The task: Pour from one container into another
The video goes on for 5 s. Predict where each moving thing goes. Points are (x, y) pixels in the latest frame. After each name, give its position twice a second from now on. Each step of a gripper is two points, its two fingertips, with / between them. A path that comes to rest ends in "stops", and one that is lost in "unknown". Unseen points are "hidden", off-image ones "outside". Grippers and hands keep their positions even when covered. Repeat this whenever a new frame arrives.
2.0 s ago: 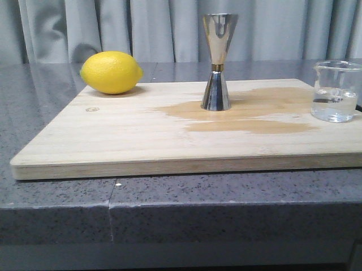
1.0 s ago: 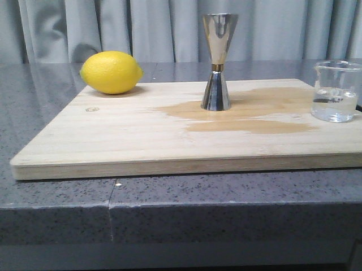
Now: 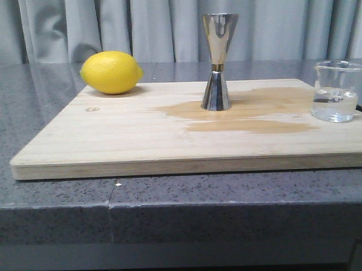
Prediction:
robot's left gripper: outside outside outside outside outside outside outside (176, 47)/(195, 48) (223, 58)/(245, 61) (226, 61)/(239, 62) (231, 58)/(238, 59)

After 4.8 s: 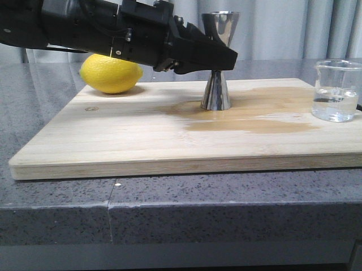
steel double-cone jigger: (218, 61) (224, 52) stops
small clear glass beaker: (337, 91) (337, 91) (337, 91) (337, 91) (337, 91) (336, 90) (339, 70) (312, 14) hidden hidden hidden
robot's left gripper: (229, 60)/(237, 61) (237, 46)/(245, 47) stops
robot's right gripper: outside outside outside (349, 73)/outside (304, 89)/(352, 86) (304, 99)/(335, 97) (309, 88)/(338, 87) (291, 17)/(320, 15) outside outside outside

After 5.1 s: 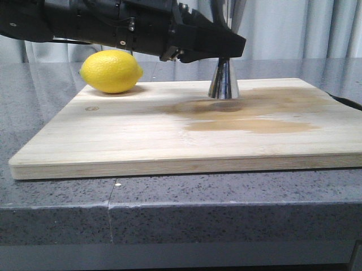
small clear glass beaker: hidden hidden hidden hidden hidden hidden hidden hidden (347, 44) (334, 69) (323, 85)
robot's right gripper: outside outside outside outside outside outside outside (312, 1)/(341, 0) (325, 52)/(358, 52) (299, 80)/(330, 78) (293, 93)/(327, 89)

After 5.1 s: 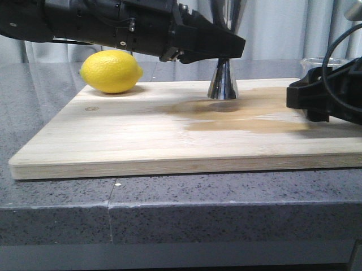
steel double-cone jigger: (226, 50) (226, 50) (226, 50) (217, 47) (203, 50) (204, 62) stops
robot's left gripper: (237, 47)/(244, 47) (237, 47)/(244, 47) (237, 47)/(244, 47) (230, 47)/(237, 47) (218, 48)/(223, 49) (221, 66)/(225, 67) (215, 73)/(224, 77) (163, 39)/(173, 45) outside outside outside
robot's right gripper: (292, 93)/(329, 89) (296, 87)/(344, 86) (357, 67)/outside (361, 54)/outside (361, 52)/outside (361, 50)/outside outside outside outside stops

